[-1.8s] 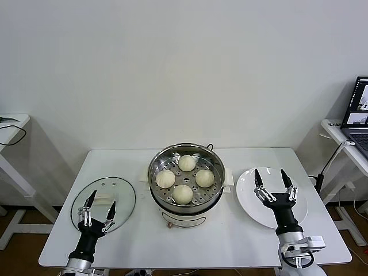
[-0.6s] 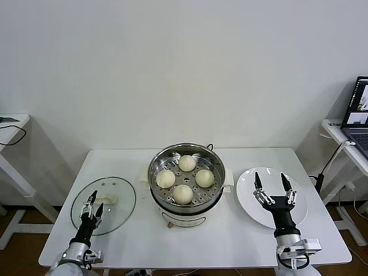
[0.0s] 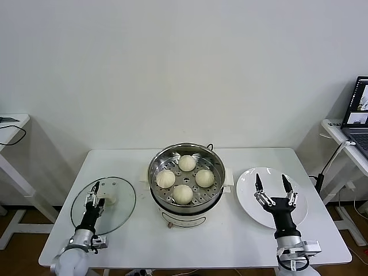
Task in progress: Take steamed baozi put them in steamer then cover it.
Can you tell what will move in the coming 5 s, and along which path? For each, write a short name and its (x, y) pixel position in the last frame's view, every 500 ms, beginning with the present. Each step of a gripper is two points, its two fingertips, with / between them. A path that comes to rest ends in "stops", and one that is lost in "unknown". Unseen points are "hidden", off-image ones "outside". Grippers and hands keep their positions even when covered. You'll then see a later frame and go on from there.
glass lid with white handle: (103, 206) (103, 205) (92, 198) (81, 190) (84, 177) (112, 171) (145, 171) (166, 170) (173, 171) (181, 171) (183, 172)
robot's left gripper: (99, 181)/(105, 194) (102, 180)/(106, 189) (103, 183)/(104, 185) (86, 172)/(87, 174) (78, 151)/(79, 153) (111, 145)/(112, 147) (148, 146)/(149, 149) (168, 146)/(169, 148) (181, 149)/(181, 151) (186, 147)/(186, 150) (185, 149)/(185, 151)
robot's right gripper: (286, 176)/(261, 174) (286, 177)/(261, 176) (285, 175)/(260, 174) (283, 171)/(258, 170) (288, 169)/(264, 168) (296, 175)/(272, 172) (299, 177)/(275, 173) (299, 178)/(275, 175) (296, 180)/(272, 176) stops

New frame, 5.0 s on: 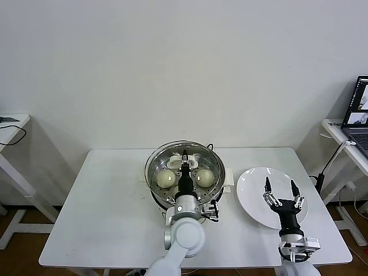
robot's left gripper: (185, 149)/(185, 151) (187, 151)/(187, 153) (189, 150)/(189, 152) (189, 149)/(189, 151) (190, 150)/(190, 152) (189, 151)/(189, 153) (190, 151)/(190, 154) (194, 148)/(194, 161) (170, 151)/(174, 167) (119, 154)/(138, 169) (90, 166)/(121, 174)
robot's right gripper: (294, 181)/(270, 178) (293, 181)/(269, 178) (291, 182)/(267, 179) (290, 183)/(266, 180) (289, 183)/(265, 180) (288, 182)/(265, 180) (288, 182)/(264, 180) (287, 182)/(264, 180) (286, 181)/(263, 179) (286, 177)/(262, 176) (285, 171)/(261, 170)

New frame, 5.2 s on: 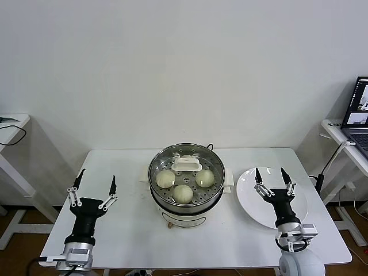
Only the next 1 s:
robot's left gripper: (84, 169)/(115, 176) (74, 177)/(106, 181) (71, 180)/(103, 184)

